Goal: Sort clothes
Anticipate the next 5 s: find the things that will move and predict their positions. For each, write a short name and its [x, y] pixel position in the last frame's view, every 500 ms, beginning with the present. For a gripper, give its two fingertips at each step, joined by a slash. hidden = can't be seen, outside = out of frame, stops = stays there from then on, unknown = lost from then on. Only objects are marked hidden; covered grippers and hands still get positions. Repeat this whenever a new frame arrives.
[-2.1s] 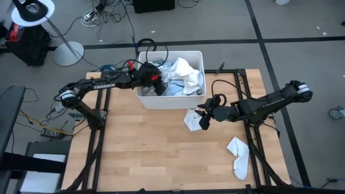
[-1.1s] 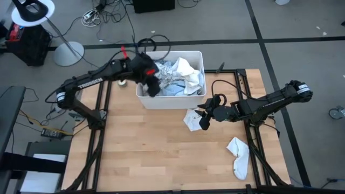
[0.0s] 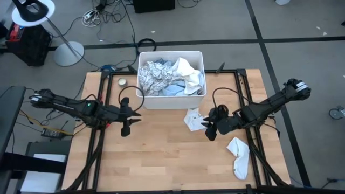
small white sock: [193, 120] [193, 120] [191, 119] [184, 119] [178, 120] [173, 98] [172, 82] [175, 79] stops
robot's left gripper: [142, 116]/[142, 120] [140, 117]/[140, 121] [140, 118]/[140, 122] [140, 117]/[140, 121] [142, 119]/[142, 123] [142, 118]/[142, 121] [141, 115]/[141, 119] [138, 114]/[138, 118] [137, 116]/[137, 120] stops
robot's right gripper: [201, 123]/[203, 120] [198, 127]/[201, 123] [187, 128]/[191, 122] [180, 124]/[181, 124] [178, 119]/[178, 119] [169, 91]/[169, 91] [170, 73]/[170, 73] [174, 75]/[175, 73] [176, 80]/[179, 74] [177, 77]/[182, 69] [180, 78]/[185, 71]

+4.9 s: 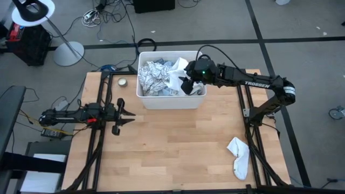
long white sock: [239, 157] [239, 157] [239, 157] [239, 157] [239, 157] [239, 157] [239, 157] [233, 150] [217, 132] [198, 100] [189, 69]
robot's right gripper: [179, 77]/[184, 70] [189, 82]/[195, 74] [206, 95]/[212, 88] [217, 122]/[224, 117] [228, 142]/[235, 138] [235, 149]/[242, 146] [233, 155]/[239, 153] [232, 146]/[232, 146] [218, 132]/[218, 131] [201, 103]/[201, 102] [190, 65]/[190, 65]

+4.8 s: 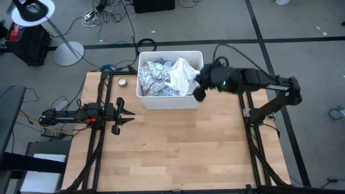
small white sock: [177, 81] [177, 81] [177, 82] [176, 83] [175, 83] [176, 83] [176, 84] [177, 85] [181, 88] stops
long white sock: [191, 77] [186, 56] [177, 67] [176, 75] [176, 75] [177, 74] [178, 75] [179, 75] [183, 79] stops
robot's right gripper: [193, 78]/[193, 78] [187, 58]/[187, 58] [179, 70]/[180, 70] [177, 85]/[177, 85] [177, 85]/[177, 84] [177, 81]/[180, 77] [182, 86]/[185, 81] [190, 102]/[191, 97] [196, 107]/[196, 101] [204, 113]/[204, 107] [204, 127]/[203, 121]

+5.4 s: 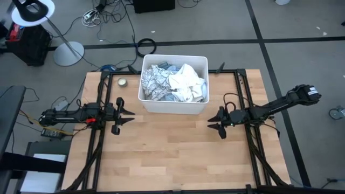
robot's right gripper: [207, 126]/[207, 121] [208, 123]/[209, 118] [211, 121]/[211, 116] stops

